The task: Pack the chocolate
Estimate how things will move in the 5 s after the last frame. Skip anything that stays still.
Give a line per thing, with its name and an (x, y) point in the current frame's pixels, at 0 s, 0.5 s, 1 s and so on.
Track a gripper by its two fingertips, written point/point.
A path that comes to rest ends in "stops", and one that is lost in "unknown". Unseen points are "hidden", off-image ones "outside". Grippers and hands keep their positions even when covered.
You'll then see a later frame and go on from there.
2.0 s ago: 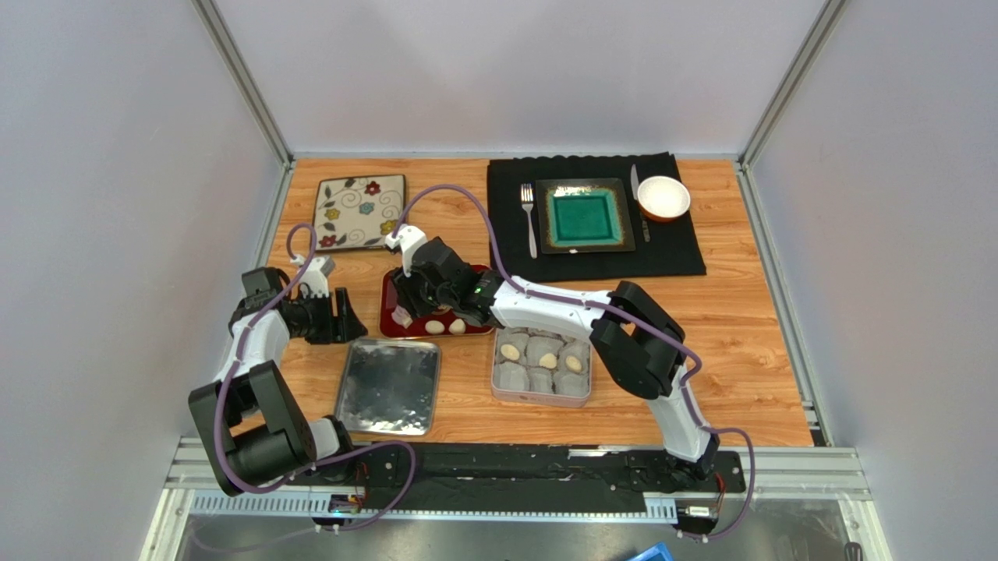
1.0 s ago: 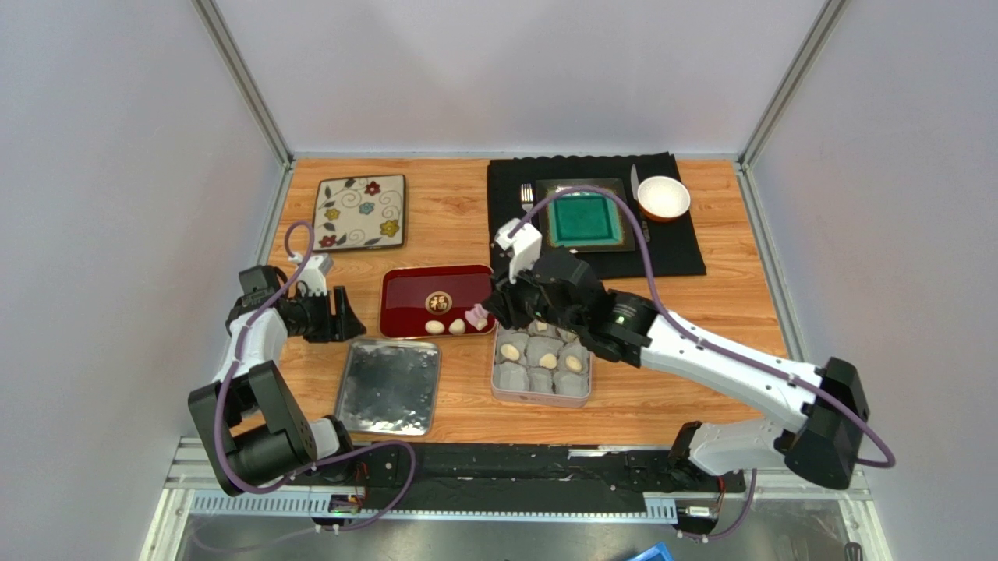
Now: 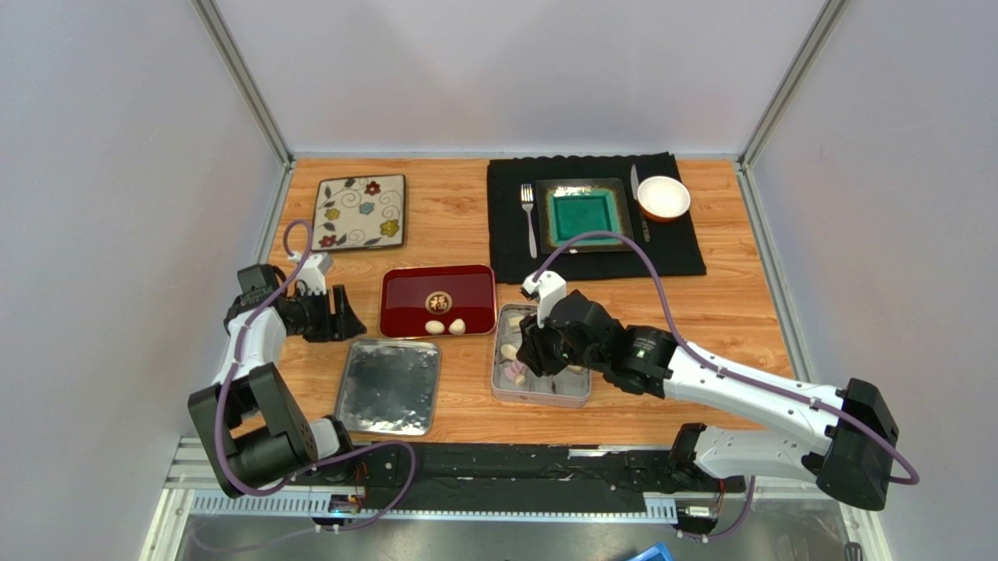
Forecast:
pink-tipped tongs: (532, 355) (530, 355) (498, 317) (454, 306) (441, 297) (440, 301) (441, 302) (442, 304) (445, 304) (486, 294) (536, 316)
oval white chocolate: (435, 327) (435, 327) (435, 327) (435, 327) (435, 327) (435, 327) (435, 327) (435, 327) (437, 325) (470, 310) (516, 329)
robot's right gripper: (519, 357)/(527, 351) (516, 357)/(526, 349) (484, 319)/(494, 312) (440, 304)/(451, 296) (429, 298)/(440, 289) (429, 302)/(441, 293) (431, 300)/(443, 291) (432, 308)/(444, 298) (435, 306)/(443, 299) (467, 271)/(477, 264) (530, 331)/(540, 324)

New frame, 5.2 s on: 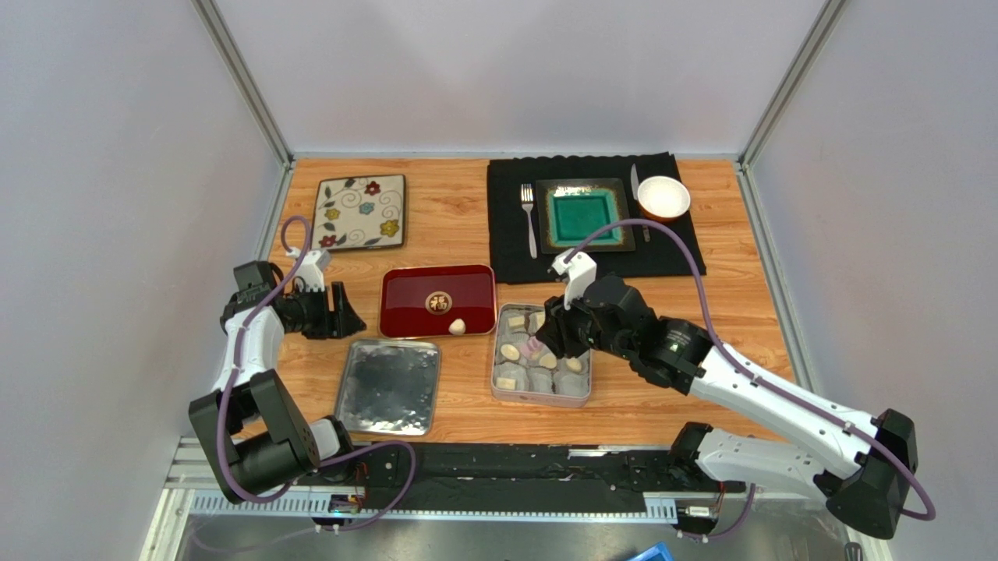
pink-tipped tongs: (555, 333) (564, 358) (563, 358) (543, 337) (486, 304) (470, 297) (450, 307) (440, 318) stops
oval white chocolate: (535, 347) (543, 377) stops
robot's right gripper: (538, 336)/(547, 330) (549, 360)/(558, 354) (545, 360)/(559, 352) (535, 344)/(546, 336) (478, 307)/(487, 301) (456, 297)/(468, 290) (452, 298)/(465, 290) (452, 302)/(463, 294) (451, 315)/(462, 307) (436, 316)/(445, 307) (441, 310)/(443, 307)

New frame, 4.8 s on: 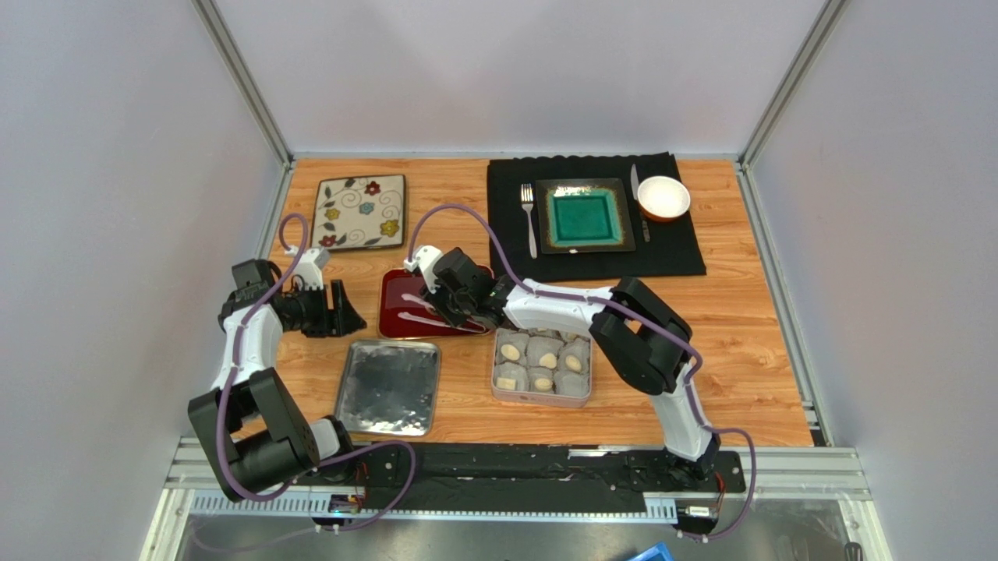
pink-tipped tongs: (440, 316) (435, 309) (441, 298) (445, 335) (446, 339) (445, 338) (446, 339) (447, 330) (455, 316) (452, 307) (448, 298)
robot's left gripper: (344, 323)/(365, 323) (357, 320)/(375, 323) (371, 292)/(381, 310) (404, 307)/(408, 334) (417, 333)/(418, 350) (417, 339)/(417, 349) (416, 338)/(417, 350) (420, 343)/(420, 343) (422, 327)/(422, 327) (420, 317)/(420, 317) (418, 313)/(418, 313)
robot's right gripper: (440, 312)/(444, 308) (442, 303)/(442, 303) (445, 292)/(445, 292) (446, 329)/(446, 329) (446, 331)/(446, 331) (443, 332)/(443, 332) (445, 335)/(445, 335) (443, 320)/(448, 311) (494, 285)/(503, 274) (464, 314)/(467, 302) (456, 314)/(462, 309)

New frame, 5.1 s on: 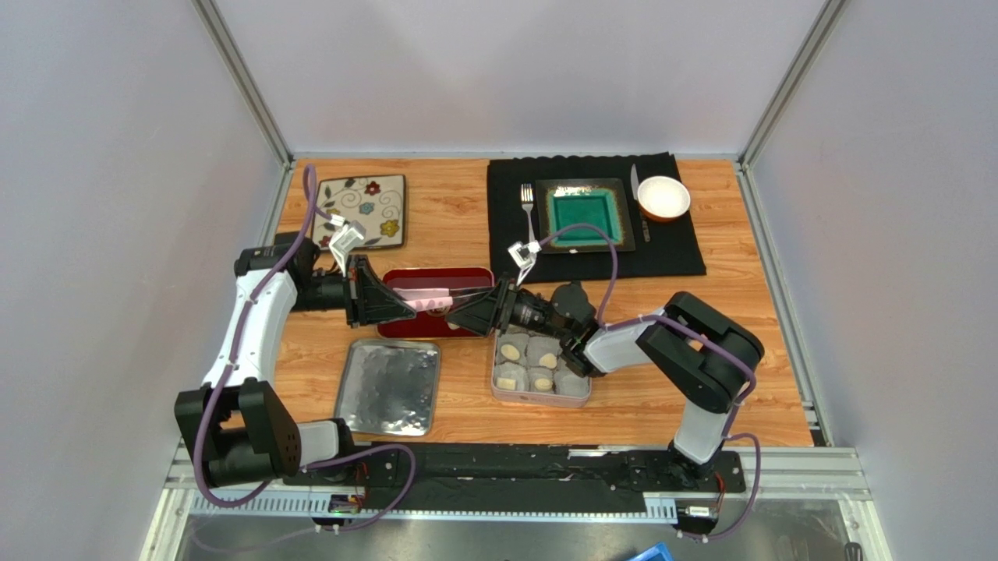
robot's right gripper: (446, 313)/(452, 309) (432, 293)/(437, 287) (431, 286)/(436, 280) (434, 281)/(438, 273) (432, 291)/(439, 281) (433, 293)/(443, 282) (429, 292)/(442, 280) (429, 285)/(439, 274) (430, 280)/(438, 271) (434, 287)/(442, 279) (429, 293)/(442, 279)

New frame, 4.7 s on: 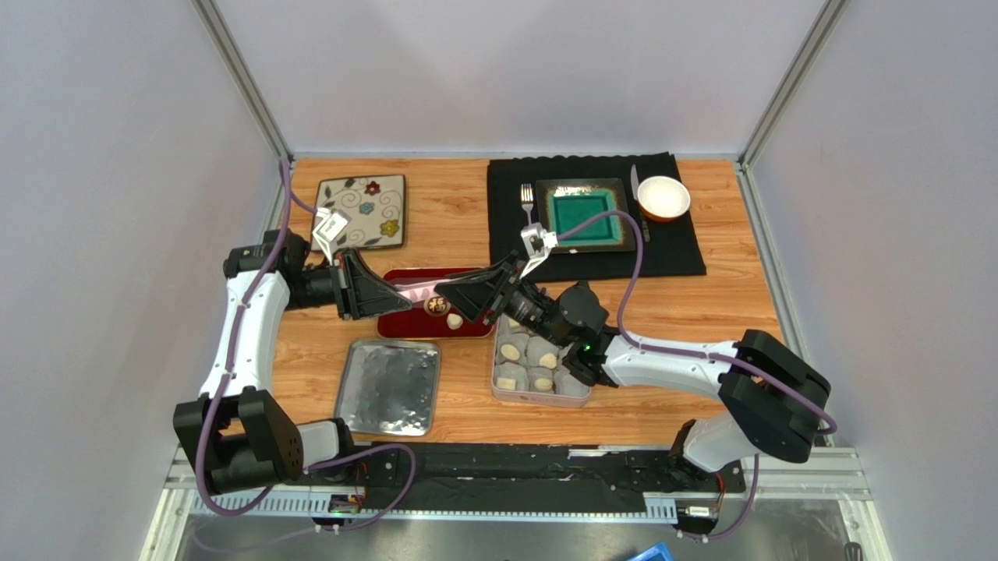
pink-tipped tongs: (444, 287) (444, 287) (444, 287) (486, 270) (478, 295) (476, 307) (467, 306) (455, 319) stops
robot's left gripper: (411, 300)/(411, 300) (410, 299)/(410, 300) (409, 298)/(409, 299) (394, 289)/(396, 297) (386, 312)/(404, 319) (371, 316)/(398, 321) stops
robot's right gripper: (435, 287)/(442, 280) (432, 290)/(441, 281) (436, 285)/(438, 283) (481, 270)/(483, 268) (465, 288)/(469, 285) (463, 307)/(468, 304) (453, 306)/(466, 298) (455, 297)/(465, 291) (447, 308)/(468, 297) (427, 311)/(454, 296) (436, 320)/(457, 308)

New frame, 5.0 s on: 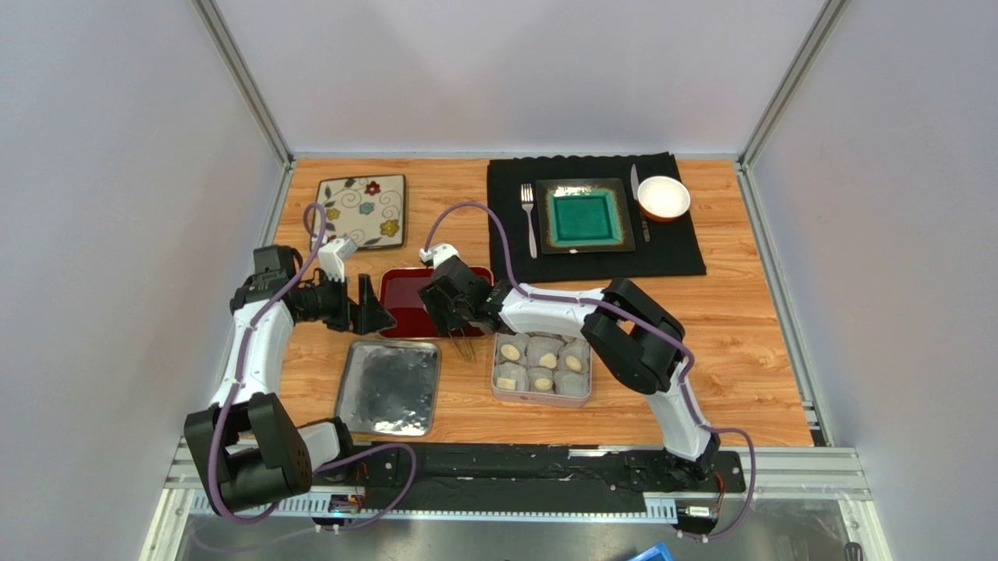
pink-tipped tongs: (455, 323) (465, 323) (466, 327) (469, 349) (467, 369) (463, 363) (473, 354) (474, 336) (474, 325) (476, 318) (472, 299)
rectangular white chocolate: (505, 382) (505, 382) (505, 382) (509, 384) (511, 385) hidden hidden (526, 388) stops
robot's right gripper: (436, 320)/(457, 308) (446, 314)/(460, 306) (448, 319)/(463, 312) (456, 356)/(477, 346) (455, 372)/(477, 360) (469, 374)/(482, 367) (473, 367)/(482, 362) (470, 336)/(479, 332) (472, 337)/(484, 332) (474, 321)/(484, 317) (466, 303)/(477, 299)

